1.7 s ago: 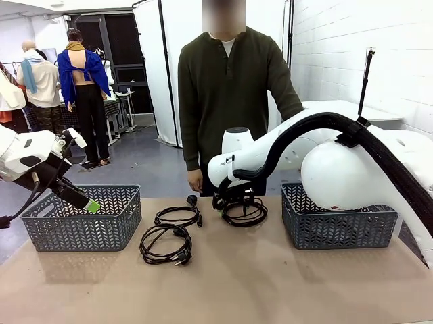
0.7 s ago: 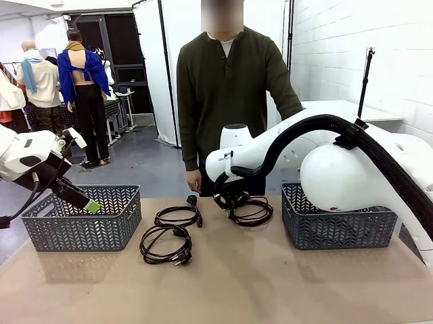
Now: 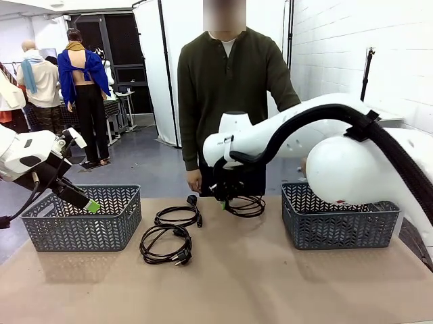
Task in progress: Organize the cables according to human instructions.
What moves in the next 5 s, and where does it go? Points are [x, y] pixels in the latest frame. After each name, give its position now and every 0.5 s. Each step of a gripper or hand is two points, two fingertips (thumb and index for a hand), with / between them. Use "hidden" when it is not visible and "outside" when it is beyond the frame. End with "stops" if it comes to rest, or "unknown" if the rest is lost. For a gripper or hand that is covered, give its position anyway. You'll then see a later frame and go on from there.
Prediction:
coiled black power cable: [244, 204] [241, 189] [241, 184] [242, 183] [245, 174] [276, 161] [307, 165] [322, 174] [326, 186] [326, 195] [326, 204]
hand on the right: [311, 178]/[327, 181] [311, 178]/[327, 180] [311, 178]/[327, 180] [311, 178]/[327, 181] [277, 181]/[282, 184] [275, 181]/[278, 184] [273, 183]/[276, 186] [271, 183]/[275, 186] [270, 183]/[274, 186] stops
robot's right gripper: [227, 208]/[224, 209] [228, 197]/[226, 198] [240, 195]/[240, 196] [240, 195]/[240, 197] [246, 186]/[245, 188] [278, 175]/[279, 177] [316, 177]/[317, 179] [328, 187]/[330, 189] [331, 197]/[333, 199] [329, 202]/[330, 204] [325, 197]/[329, 206]

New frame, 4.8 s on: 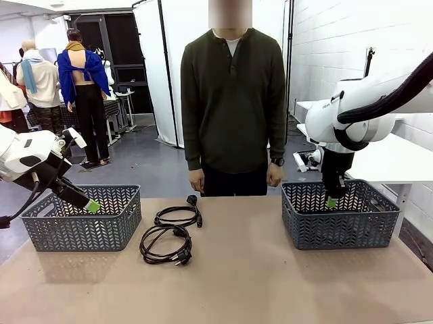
coiled black power cable: [326, 201] [326, 209] [327, 217] stops
hand on the left: [202, 188]/[203, 193] [201, 188]/[202, 193] [201, 188]/[201, 193] [200, 188]/[201, 193] [199, 188]/[200, 193] [199, 188]/[199, 193] [198, 189]/[199, 194] [182, 185]/[181, 190] [142, 177]/[136, 181] [135, 180]/[119, 184] [138, 180]/[119, 184]
hand on the right: [269, 183]/[272, 187] [269, 183]/[272, 187] [269, 184]/[272, 188] [268, 184]/[271, 187] [267, 184]/[270, 187] [267, 184]/[270, 187] [266, 184]/[268, 187] [265, 183]/[268, 187] [268, 182]/[271, 186] [282, 179]/[287, 182] [294, 178]/[297, 182]
robot's right gripper: [327, 201]/[330, 206] [326, 190]/[332, 202] [325, 185]/[332, 199] [324, 183]/[330, 198] [309, 168]/[307, 181] [288, 171]/[279, 187] [273, 187]/[263, 205] stops

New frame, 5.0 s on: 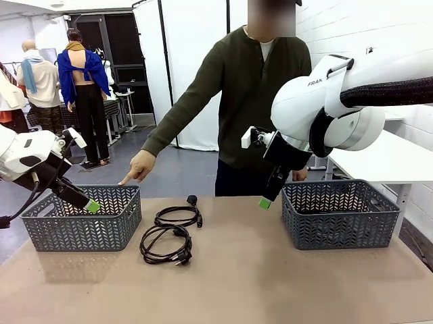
hand on the right: [294, 178]/[297, 182] [282, 180]/[285, 184] [270, 182]/[273, 186] [266, 183]/[269, 187] stops
robot's left gripper: [96, 209]/[82, 195] [96, 209]/[82, 195] [124, 209]/[108, 196] [155, 205]/[135, 197] [160, 208]/[138, 201] [160, 207]/[138, 200] [171, 216]/[144, 213] [186, 223]/[157, 224] [194, 231]/[165, 234] [198, 235]/[170, 240] [199, 235]/[170, 240]

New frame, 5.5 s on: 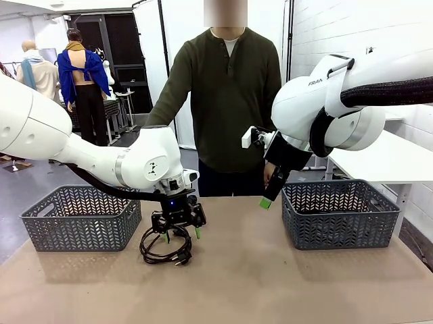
coiled black power cable: [166, 244] [166, 244] [166, 244] [166, 244] [164, 244] [164, 244] [163, 244] [160, 226] [149, 197] [119, 178] [90, 182]
hand on the left: [135, 178]/[120, 183] [134, 178]/[119, 184] [132, 178]/[117, 184] [132, 178]/[117, 184] [133, 178]/[118, 184] [133, 178]/[118, 184] [135, 178]/[120, 184] [141, 178]/[123, 180] [182, 180]/[176, 183] [196, 181]/[194, 185] [196, 184]/[194, 187]
robot's left gripper: [200, 237]/[171, 242] [198, 240]/[170, 245] [199, 241]/[171, 246] [200, 239]/[174, 244] [195, 241]/[180, 244] [190, 242]/[186, 243] [190, 241]/[185, 241] [188, 226]/[183, 226] [180, 197]/[175, 196] [147, 176]/[142, 175] [117, 180]/[113, 179]

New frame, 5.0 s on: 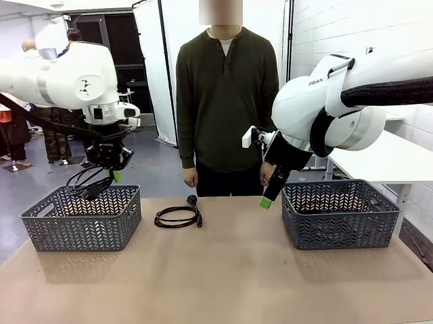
coiled black power cable: [90, 182] [90, 186] [91, 186] [87, 189] [85, 190] [81, 193] [83, 197] [87, 208] [91, 222] stops
robot's left gripper: [117, 180]/[113, 179] [116, 183]/[112, 182] [117, 183]/[113, 182] [112, 185]/[108, 185] [110, 187]/[105, 187] [106, 190]/[102, 189] [107, 194]/[103, 194] [109, 195]/[101, 195] [113, 192]/[94, 191] [114, 186]/[88, 186] [114, 187]/[89, 187]

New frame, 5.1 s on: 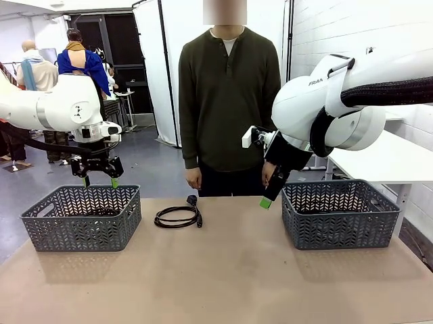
hand on the left: [200, 185]/[200, 189] [199, 185]/[199, 189] [199, 186]/[199, 190] [200, 186]/[199, 190] [201, 186]/[200, 190] [201, 185]/[201, 190] [203, 184]/[203, 189] [210, 182]/[210, 186] [212, 180]/[211, 185] [210, 181]/[209, 186] [208, 183]/[208, 188]
hand on the right: [264, 184]/[267, 187] [263, 184]/[266, 187] [263, 183]/[266, 186] [264, 183]/[266, 186] [266, 182]/[269, 186] [278, 181]/[284, 185] [315, 179]/[331, 180] [315, 179]/[331, 180] [311, 180]/[331, 180] [315, 179]/[330, 180] [315, 178]/[330, 180]
robot's left gripper: [115, 187]/[89, 187] [124, 187]/[101, 187] [110, 201]/[97, 191] [110, 208]/[102, 198] stops
robot's right gripper: [272, 188]/[263, 206] [272, 188]/[263, 206] [272, 188]/[263, 206] [272, 188]/[263, 206] [272, 188]/[263, 206] [272, 188]/[263, 206] [272, 188]/[263, 206] [272, 188]/[263, 206] [272, 188]/[263, 206] [272, 188]/[263, 206] [264, 183]/[251, 197]

